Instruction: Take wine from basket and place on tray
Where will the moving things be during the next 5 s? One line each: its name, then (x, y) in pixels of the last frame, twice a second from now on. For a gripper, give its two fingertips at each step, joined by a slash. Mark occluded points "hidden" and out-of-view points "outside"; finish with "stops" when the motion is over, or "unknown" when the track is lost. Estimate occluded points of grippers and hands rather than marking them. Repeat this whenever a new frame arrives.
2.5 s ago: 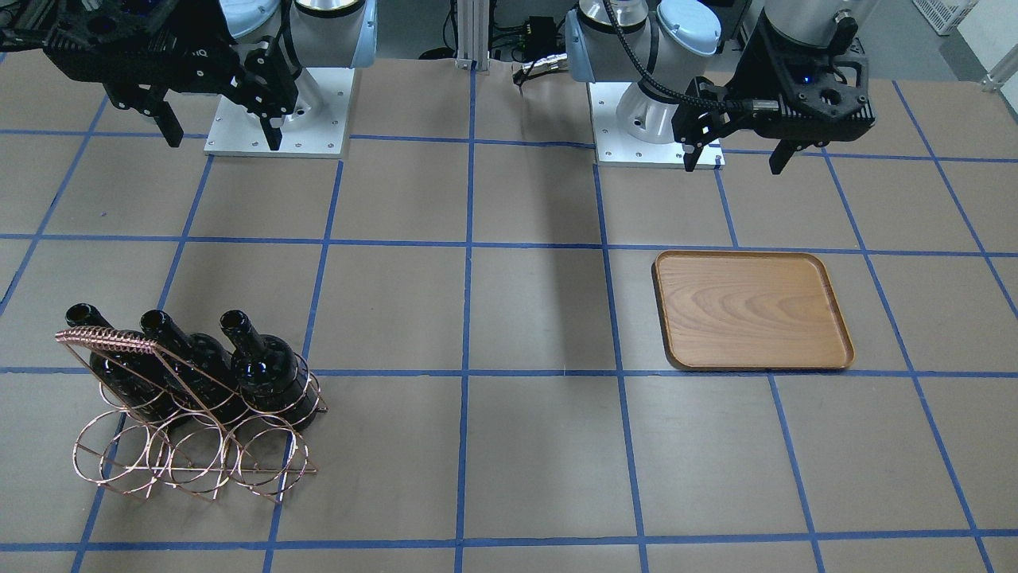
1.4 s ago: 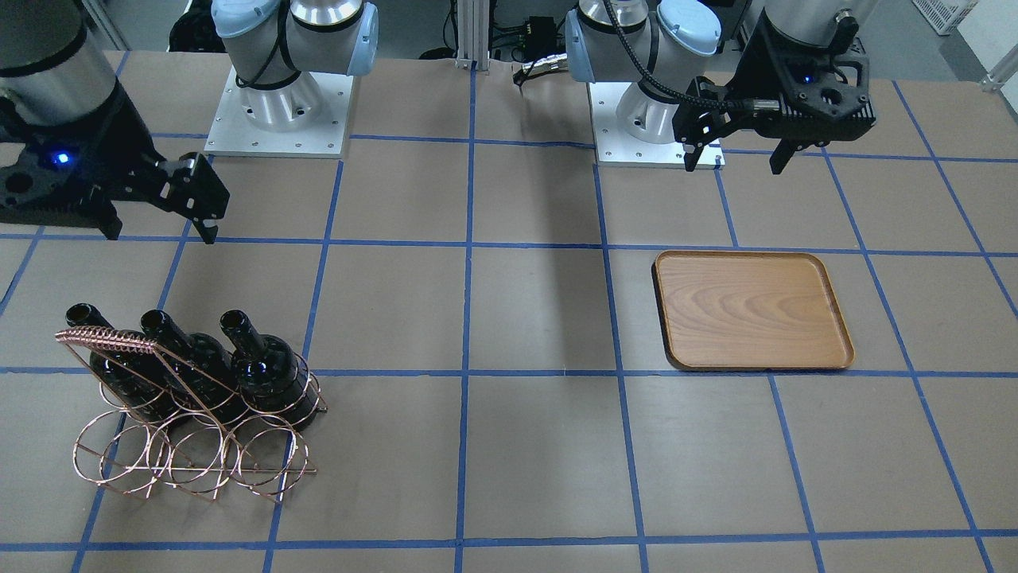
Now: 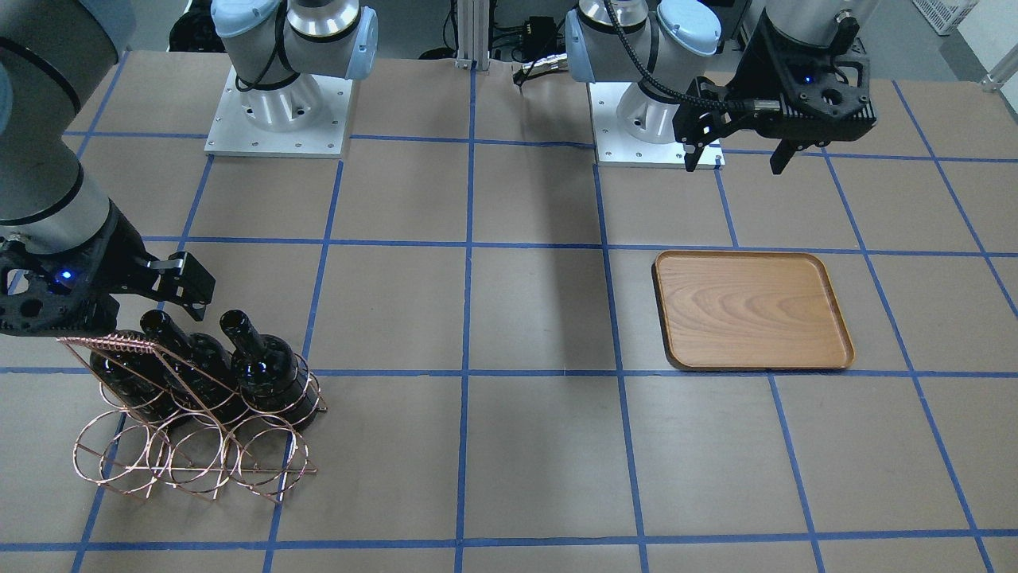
dark wine bottle: (200, 371) (200, 371) (200, 371) (199, 360) (194, 298) (188, 235) (245, 199) (422, 214) (461, 247) (489, 281) (498, 293)
robot's right gripper: (197, 315)/(115, 315) (198, 324)/(123, 322) (189, 336)/(143, 334) (187, 339)/(155, 338) (180, 331)/(152, 331) (129, 218)/(95, 217) (237, 102)/(205, 99) (437, 154)/(410, 150) (503, 216)/(478, 211) (509, 245)/(487, 241) (517, 250)/(481, 243)

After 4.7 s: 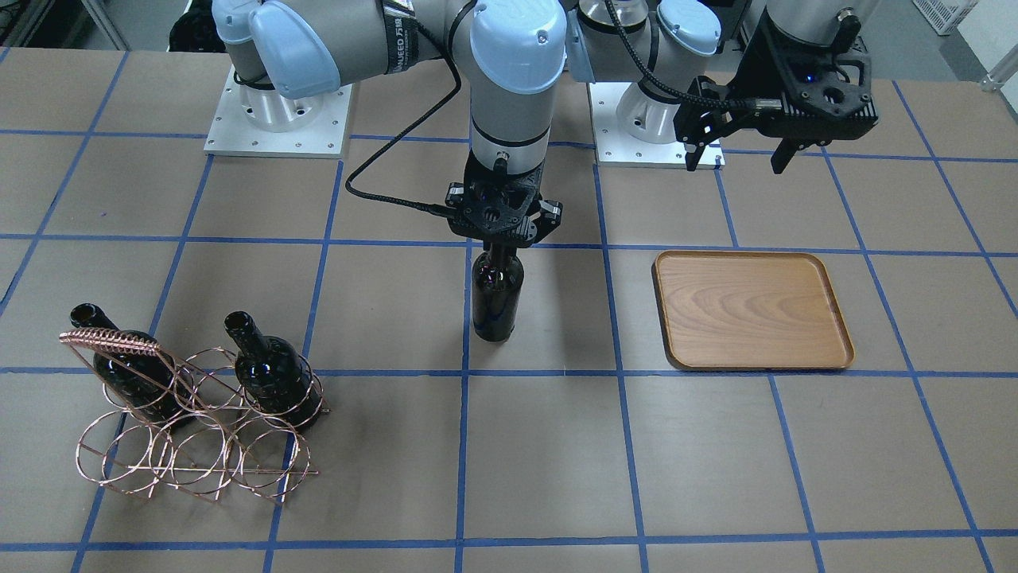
dark wine bottle: (498, 293) (498, 293) (498, 293) (498, 293) (498, 293) (498, 293) (498, 293) (498, 293) (498, 293) (505, 295) (522, 297)
robot's left gripper: (770, 169)/(691, 166) (770, 169)/(691, 166) (770, 169)/(691, 166) (770, 169)/(691, 166) (762, 174)/(684, 172) (676, 210)/(601, 215) (573, 236)/(501, 241) (528, 245)/(462, 245) (520, 249)/(471, 245) (512, 249)/(488, 247) (535, 251)/(510, 250)
robot's right gripper: (510, 250)/(487, 246) (524, 244)/(467, 235) (402, 213)/(315, 211) (280, 184)/(184, 187) stops

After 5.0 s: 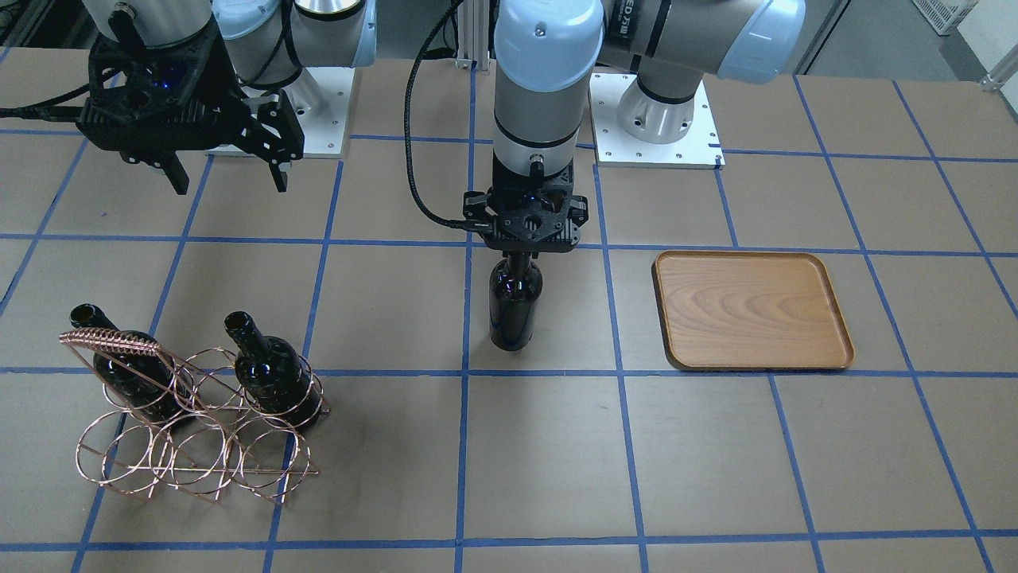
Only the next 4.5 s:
dark wine bottle: (514, 298) (602, 289) (674, 285) (742, 282) (789, 281) stops
robot's left gripper: (532, 251)/(507, 250) (616, 246)/(591, 245) (785, 218)/(760, 217) (847, 219)/(824, 217) (845, 235)/(822, 232) (872, 229)/(812, 224) (894, 193)/(826, 191) (835, 164)/(759, 168) (819, 163)/(742, 167) (817, 163)/(741, 167)

